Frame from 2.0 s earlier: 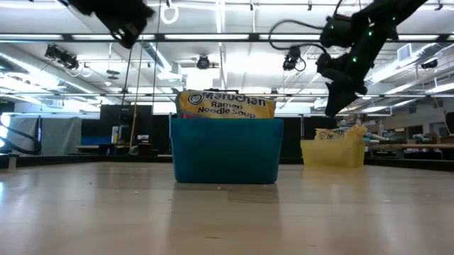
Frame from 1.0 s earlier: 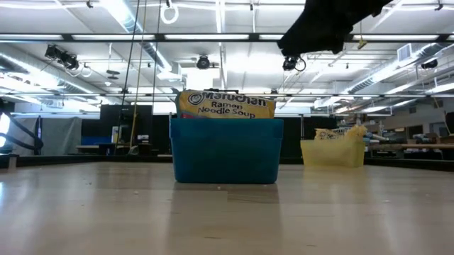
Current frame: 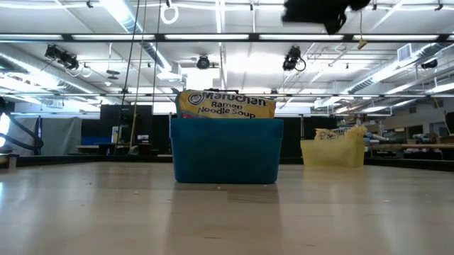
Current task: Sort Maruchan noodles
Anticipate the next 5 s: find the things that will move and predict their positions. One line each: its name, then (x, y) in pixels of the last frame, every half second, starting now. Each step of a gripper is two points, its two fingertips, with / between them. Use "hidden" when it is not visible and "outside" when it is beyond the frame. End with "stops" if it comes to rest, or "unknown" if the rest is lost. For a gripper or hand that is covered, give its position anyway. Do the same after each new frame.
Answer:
yellow Maruchan ramen packet: hidden (44, 27) hidden hidden hidden hidden hidden (275, 67) (309, 96) (332, 123) (334, 140)
robot's left gripper: outside outside outside outside outside outside outside outside (114, 10)/outside (113, 13)/(96, 3) (110, 19)/(92, 8)
robot's right gripper: (283, 12)/(281, 24) outside outside outside outside outside outside (227, 17)/(232, 24) (316, 97)/(322, 97) (334, 132)/(337, 129) (324, 146)/(326, 143)

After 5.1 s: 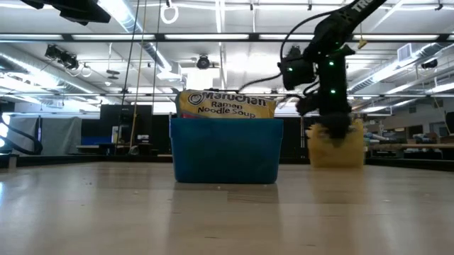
yellow Maruchan ramen packet: (335, 144) (376, 144) (386, 144) stops
translucent yellow plastic bin: (336, 152) (366, 152) (372, 152) stops
robot's left gripper: (109, 19)/(92, 9) (110, 19)/(93, 9) (112, 12)/(96, 1) (119, 5)/outside (138, 34)/(136, 28) (143, 56)/(143, 56) (131, 49)/(131, 49) (120, 48)/(120, 48) (117, 56)/(117, 55) (118, 59)/(118, 59) (116, 51)/(115, 51)
robot's right gripper: (337, 148)/(337, 144) (390, 137)/(381, 130) (352, 127)/(347, 120) (357, 149)/(356, 141) (305, 110)/(308, 110) (290, 56)/(289, 63) (314, 27)/(311, 30) (338, 31)/(338, 31) (342, 42)/(342, 42) (360, 39)/(360, 39) (364, 43)/(363, 43)

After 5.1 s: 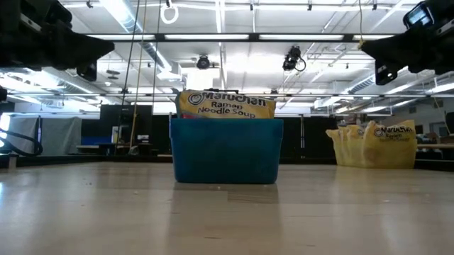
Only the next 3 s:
robot's left gripper: (114, 47)/(114, 47) (114, 60)/(113, 60) stops
robot's right gripper: (362, 47)/(362, 47) (363, 68)/(362, 68) (359, 70)/(359, 71) stops

